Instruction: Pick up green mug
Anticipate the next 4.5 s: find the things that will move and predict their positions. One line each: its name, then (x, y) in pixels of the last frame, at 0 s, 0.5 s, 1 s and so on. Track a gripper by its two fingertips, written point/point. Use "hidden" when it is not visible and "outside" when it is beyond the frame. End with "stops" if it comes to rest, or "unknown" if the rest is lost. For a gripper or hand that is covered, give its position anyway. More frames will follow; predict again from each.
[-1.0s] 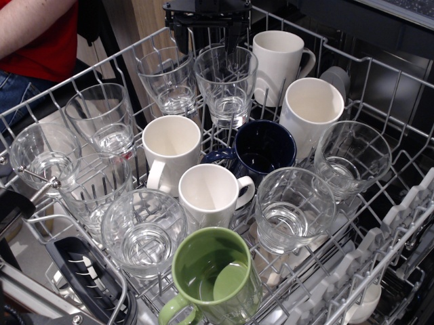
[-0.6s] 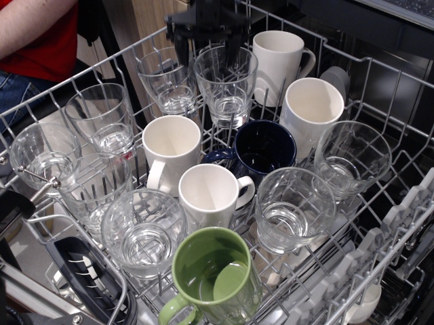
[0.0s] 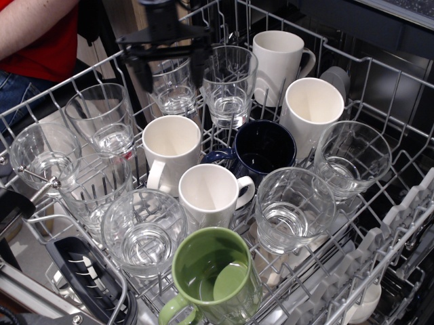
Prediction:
green mug: (214, 279) (214, 279) (214, 279) (214, 279) (214, 279) (214, 279) (214, 279) (216, 275) (208, 273) (191, 258)
black robot gripper: (149, 92)/(198, 87) (153, 139)/(207, 134) (156, 186)/(216, 181) (188, 229)/(246, 220) (197, 261)/(252, 250) (211, 266)/(259, 254) (229, 261)/(254, 254) (242, 258)/(256, 254) (239, 256)/(252, 252) (230, 234)/(243, 231)

